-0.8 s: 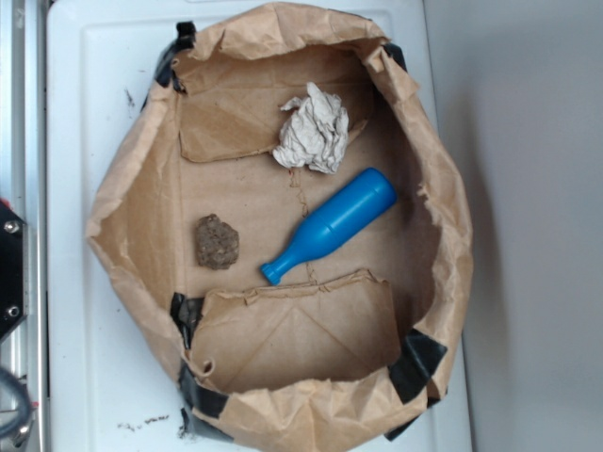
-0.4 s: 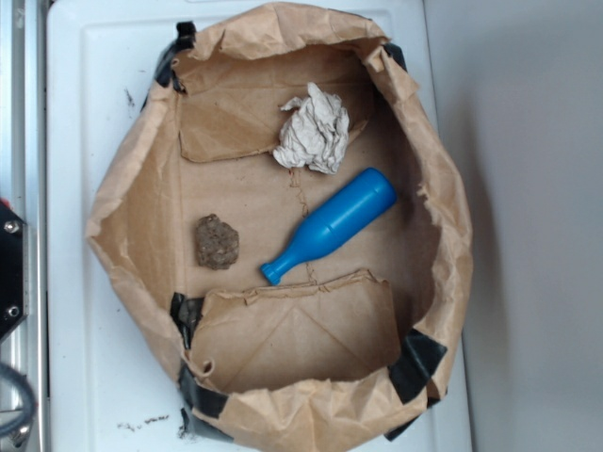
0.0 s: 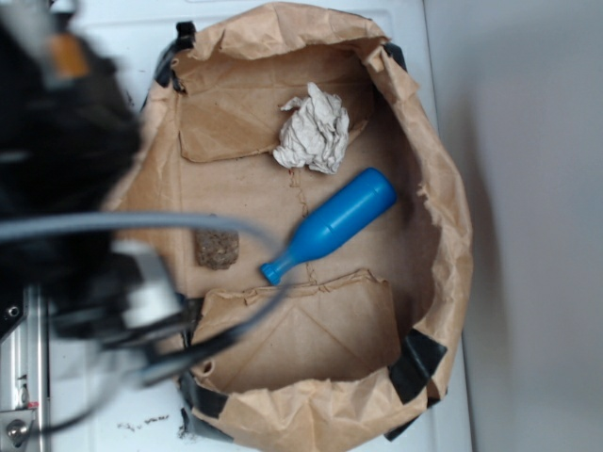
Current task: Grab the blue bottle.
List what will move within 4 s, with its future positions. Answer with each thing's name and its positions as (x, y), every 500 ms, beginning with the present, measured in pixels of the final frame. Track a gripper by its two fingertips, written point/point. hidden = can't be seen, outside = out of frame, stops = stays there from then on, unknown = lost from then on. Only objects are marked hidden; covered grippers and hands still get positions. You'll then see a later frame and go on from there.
blue plastic bottle: (334, 223) (334, 223) (325, 222) (320, 224) (325, 226) (331, 224) (342, 231) (341, 248) (331, 263)
crumpled white paper: (313, 131) hidden hidden (330, 140) (335, 148) (336, 148) (339, 149) (342, 151) (344, 153)
black robot gripper: (132, 306)/(99, 179) (269, 254)/(243, 161) (345, 237)/(327, 165) (329, 260)/(316, 184) (316, 266)/(305, 188) (326, 264)/(314, 189) (341, 267)/(327, 204) (335, 278)/(323, 225) (321, 292)/(311, 238)

